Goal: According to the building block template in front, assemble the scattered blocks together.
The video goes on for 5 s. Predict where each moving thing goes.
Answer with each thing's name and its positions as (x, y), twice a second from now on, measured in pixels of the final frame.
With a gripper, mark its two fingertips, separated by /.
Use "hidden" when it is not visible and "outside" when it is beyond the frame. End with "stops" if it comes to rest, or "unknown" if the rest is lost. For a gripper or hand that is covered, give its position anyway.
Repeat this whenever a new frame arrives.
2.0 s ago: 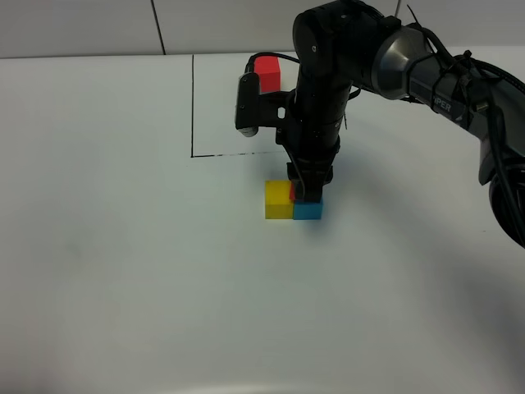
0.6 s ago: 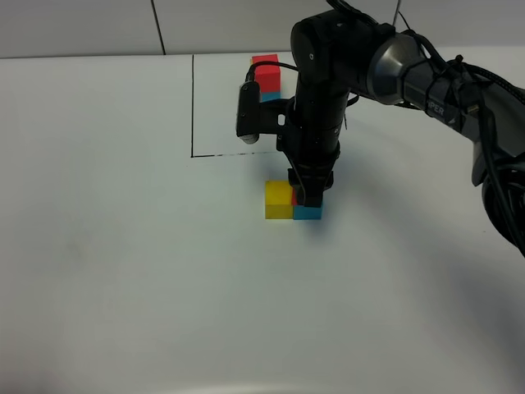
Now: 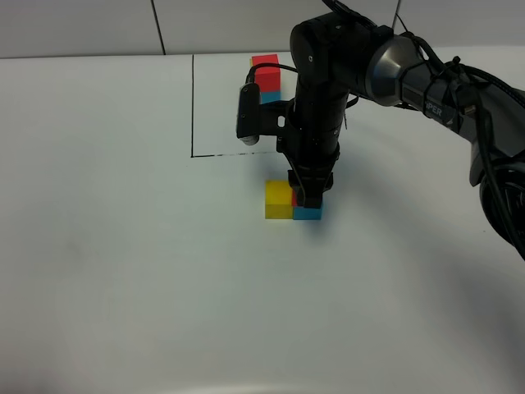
black gripper: (312, 208)/(309, 182) (312, 208)/(309, 182) (320, 209)/(320, 180) (340, 212)/(347, 173) (360, 215)/(373, 167) (349, 215)/(361, 164) (321, 218)/(329, 167) (307, 226)/(315, 174) (307, 227)/(313, 182) (308, 226)/(312, 195) (296, 226)/(315, 197)

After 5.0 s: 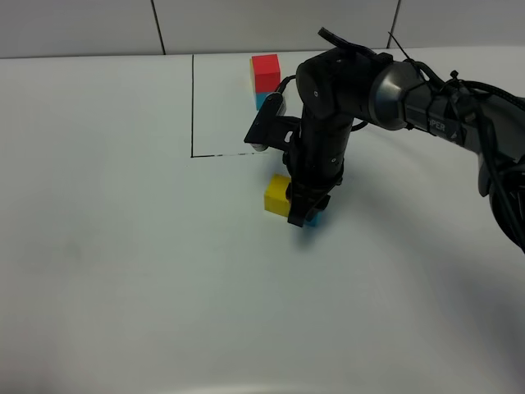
red block: hidden (317, 190) (294, 185) (291, 191) (288, 196) stops
blue block: (306, 206) (318, 207) (294, 203) (291, 209) (288, 214) stops
black gripper: (295, 226)/(315, 197) (302, 215)/(337, 202) (277, 209)/(313, 202) (267, 216)/(317, 206) (257, 224)/(320, 211) (251, 211)/(325, 190) (276, 193)/(350, 163) (356, 150)/(430, 133) (443, 144)/(471, 143) outside outside

